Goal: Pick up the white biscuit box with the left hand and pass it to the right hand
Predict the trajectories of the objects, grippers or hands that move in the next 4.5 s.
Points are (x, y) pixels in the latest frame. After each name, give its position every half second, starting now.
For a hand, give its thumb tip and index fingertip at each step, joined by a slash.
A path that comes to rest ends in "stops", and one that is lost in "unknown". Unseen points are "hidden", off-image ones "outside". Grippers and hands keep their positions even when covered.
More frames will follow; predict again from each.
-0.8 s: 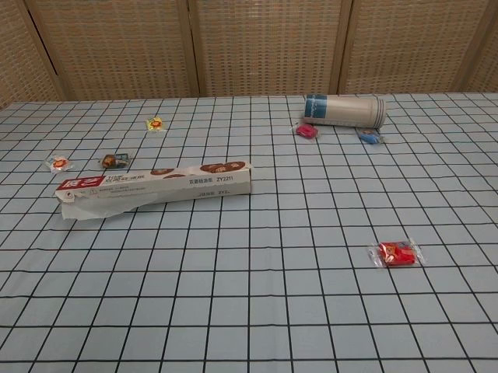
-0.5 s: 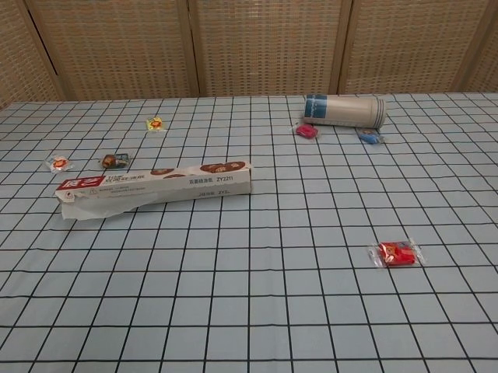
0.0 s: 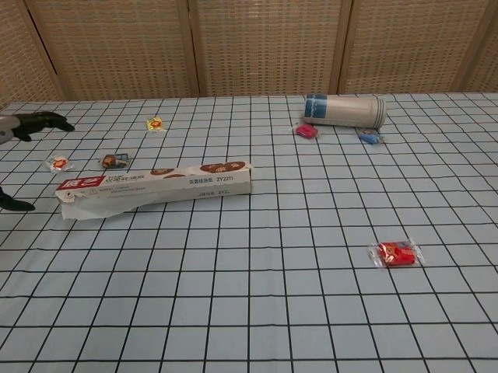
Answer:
long white biscuit box: (155, 186) (155, 186) (157, 181) (162, 169) (224, 133) (290, 114) (344, 118) (362, 119) (356, 116) (367, 113)
left robot hand: (34, 208)/(74, 129) (86, 201)/(107, 167) (96, 202)/(112, 167) (105, 194)/(114, 159) (159, 162)/(168, 122) (216, 144)/(224, 103) (264, 150)/(272, 107) (279, 150)/(287, 106) (270, 149)/(279, 101) (207, 118)/(221, 26)
right robot hand: outside outside outside outside outside (468, 139)/(421, 58) (403, 156)/(348, 75) (379, 152)/(331, 78) (376, 139)/(357, 86) (385, 134)/(373, 88)

